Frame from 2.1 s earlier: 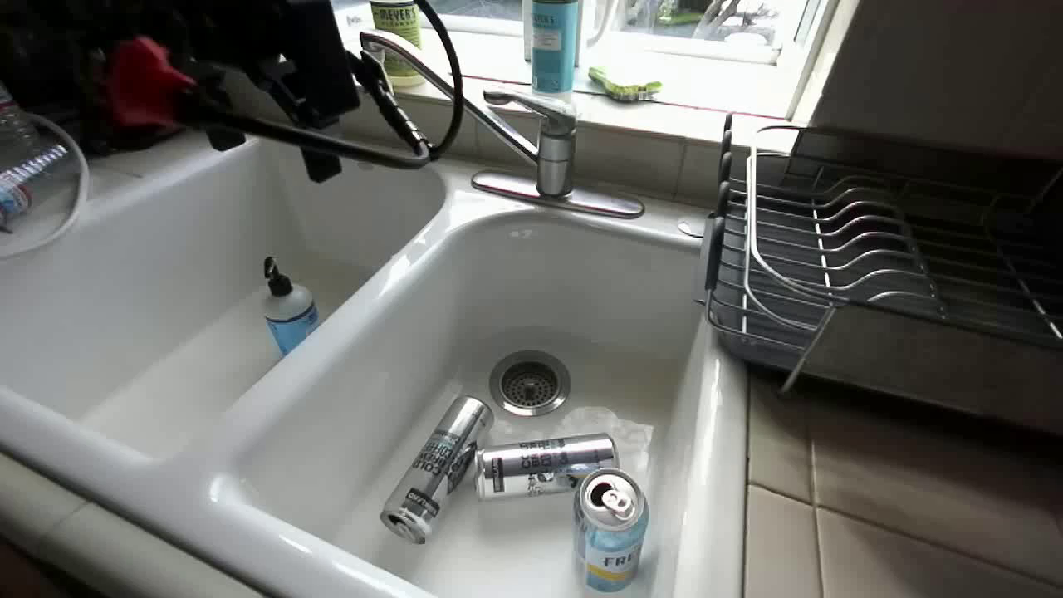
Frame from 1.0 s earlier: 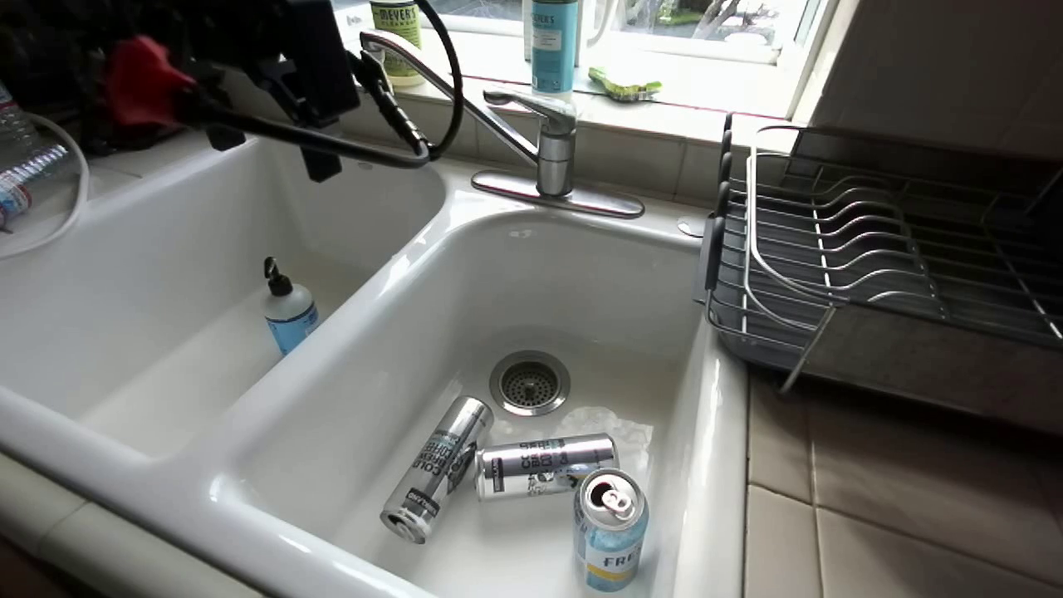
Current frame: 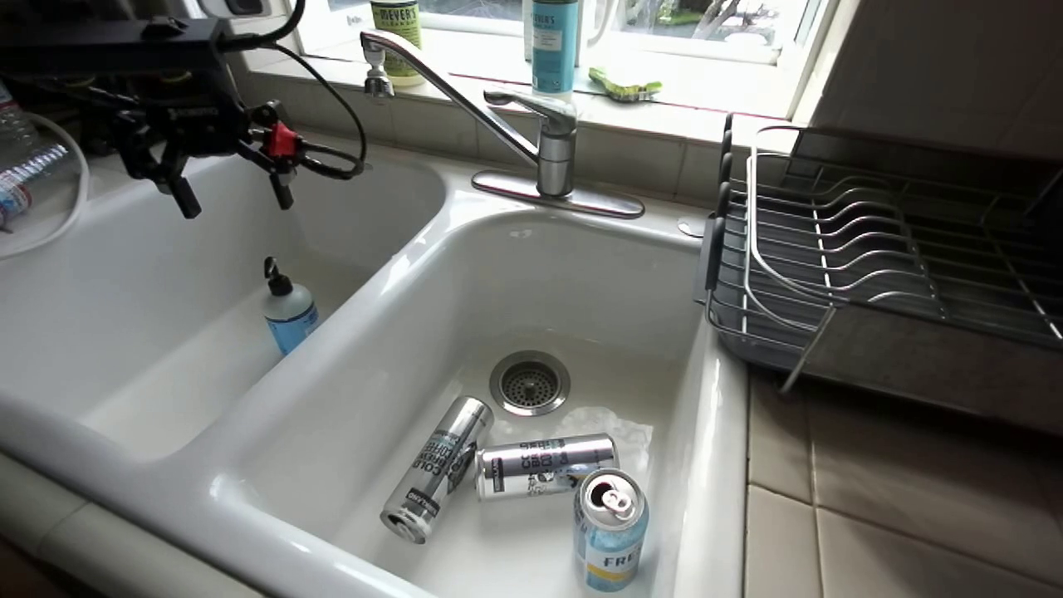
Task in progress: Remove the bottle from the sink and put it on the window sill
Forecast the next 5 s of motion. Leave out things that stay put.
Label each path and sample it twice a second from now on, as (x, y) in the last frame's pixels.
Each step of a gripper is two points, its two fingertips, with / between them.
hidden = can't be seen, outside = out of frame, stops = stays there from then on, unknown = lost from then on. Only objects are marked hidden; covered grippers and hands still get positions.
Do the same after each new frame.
soap pump bottle with blue label: (289, 311) (289, 311) (289, 311) (289, 311) (289, 311) (290, 311) (291, 311) (256, 264) (221, 218) (185, 170) (150, 115)
gripper: (288, 208)/(201, 217) (296, 220)/(213, 230) (284, 225)/(206, 238) (283, 248)/(209, 260) (295, 260)/(233, 269) (287, 270)/(265, 273) (288, 269)/(268, 272) (281, 262)/(268, 264) (226, 193)/(213, 195) (148, 98)/(132, 101) (147, 90)/(131, 93)

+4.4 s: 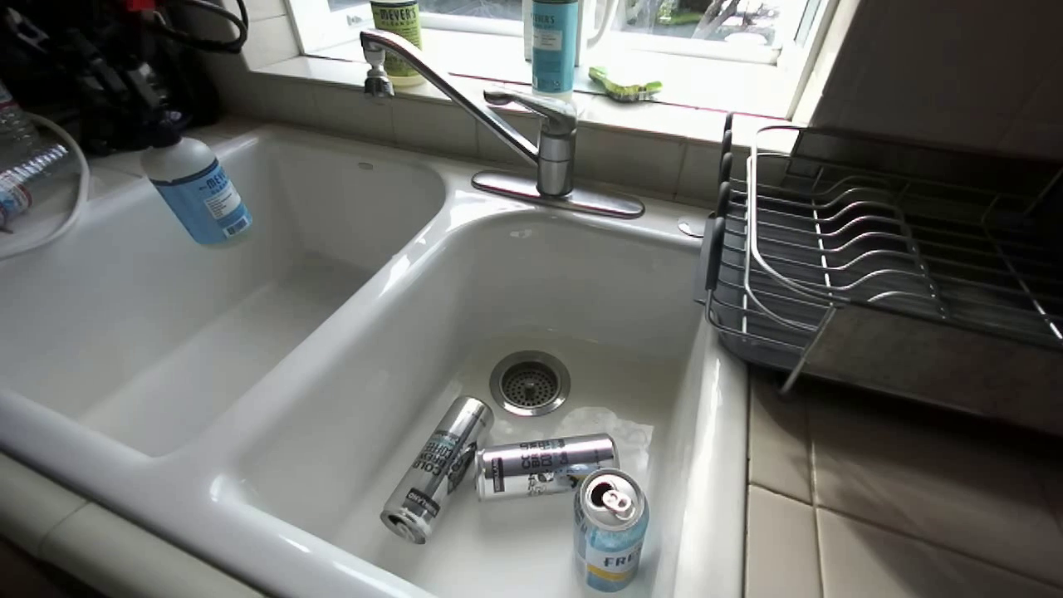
soap pump bottle with blue label: (193, 181) (157, 126) (121, 70) hidden hidden hidden hidden hidden hidden (450, 2) (450, 3)
gripper: (152, 104)/(136, 107) (151, 103)/(136, 105) outside outside outside outside outside outside outside outside outside

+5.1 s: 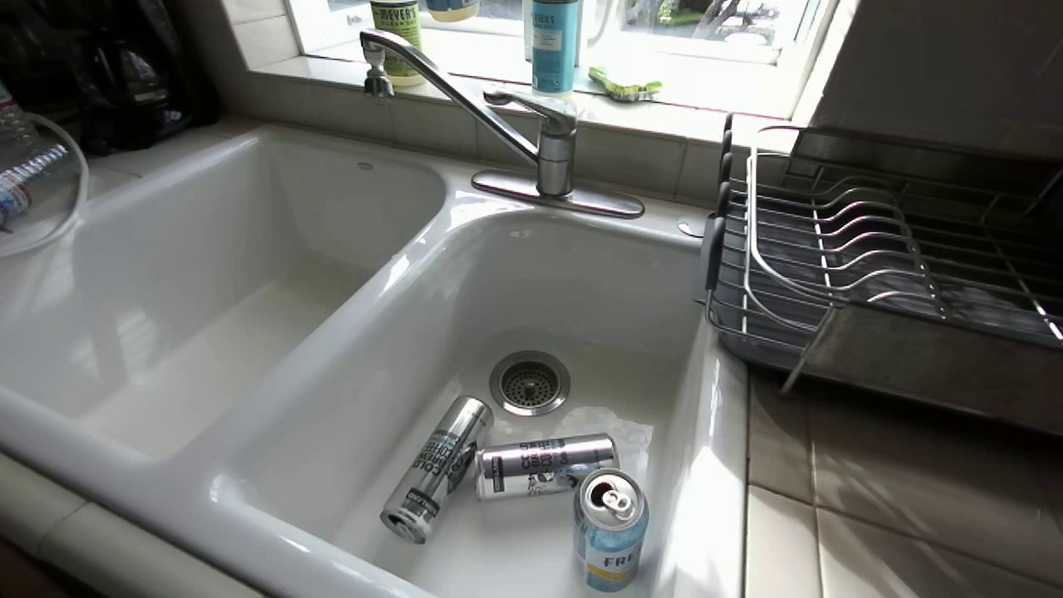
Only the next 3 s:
soap pump bottle with blue label: (450, 3) (460, 17) (470, 31) stops

